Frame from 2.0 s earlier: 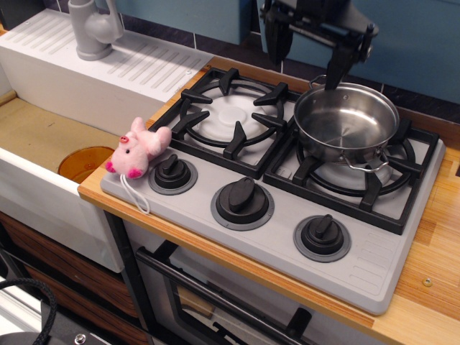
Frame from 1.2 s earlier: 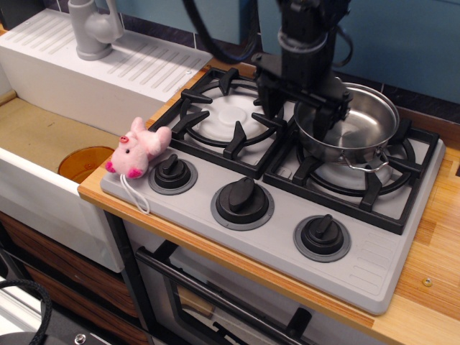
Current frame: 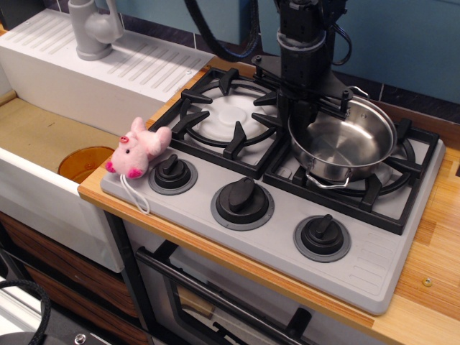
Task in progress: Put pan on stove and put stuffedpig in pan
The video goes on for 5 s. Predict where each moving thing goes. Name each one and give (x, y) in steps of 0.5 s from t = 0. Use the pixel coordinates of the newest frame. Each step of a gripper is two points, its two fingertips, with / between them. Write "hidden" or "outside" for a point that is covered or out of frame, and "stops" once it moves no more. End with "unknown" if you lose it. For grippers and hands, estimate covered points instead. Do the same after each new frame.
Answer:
silver metal pan: (342, 139) (328, 112) (310, 58) (275, 44) (251, 44) (235, 72) (229, 90) stops
black robot gripper: (286, 124)/(298, 130) (277, 95)/(287, 101) (258, 40)/(267, 45) (227, 27)/(237, 33) (206, 28)/(216, 35) (193, 60)/(202, 67) (185, 79)/(194, 86) (186, 58)/(202, 70) (187, 37)/(211, 54) (188, 16)/(219, 38) (160, 4)/(194, 26)

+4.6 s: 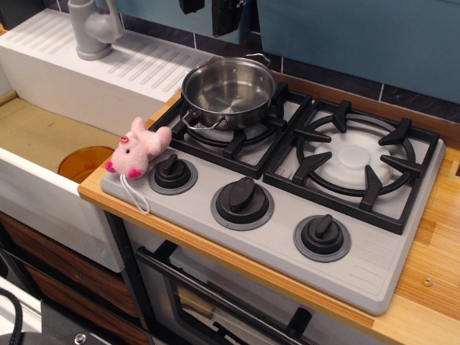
pink stuffed pig: (138, 149) (138, 149) (138, 149) (138, 149) (138, 149) (138, 147) (137, 141) (128, 131) (120, 69) (140, 28) (183, 51)
black robot gripper: (188, 11)/(221, 34) (153, 2)/(187, 24) (105, 32)/(142, 59) (110, 72)/(141, 99) (115, 112)/(140, 140) (121, 144)/(140, 171) (128, 142)/(144, 167) (119, 131)/(134, 156) (111, 69)/(127, 93) (130, 29)/(146, 52) (155, 18)/(180, 42)

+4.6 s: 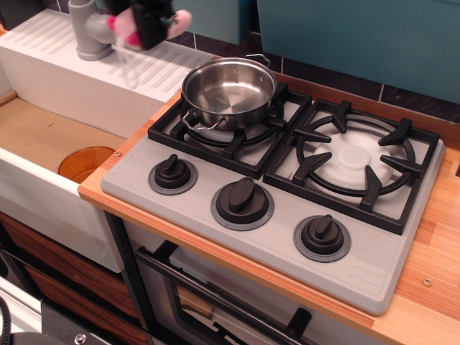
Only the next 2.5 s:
pink stuffed pig: (147, 22) (192, 58) (236, 94) (223, 89) stops
black robot gripper: (138, 24)/(153, 46) (159, 17)/(186, 41) (180, 10)/(219, 37) (179, 10)/(218, 37) (184, 11)/(225, 40) (192, 14)/(234, 43)

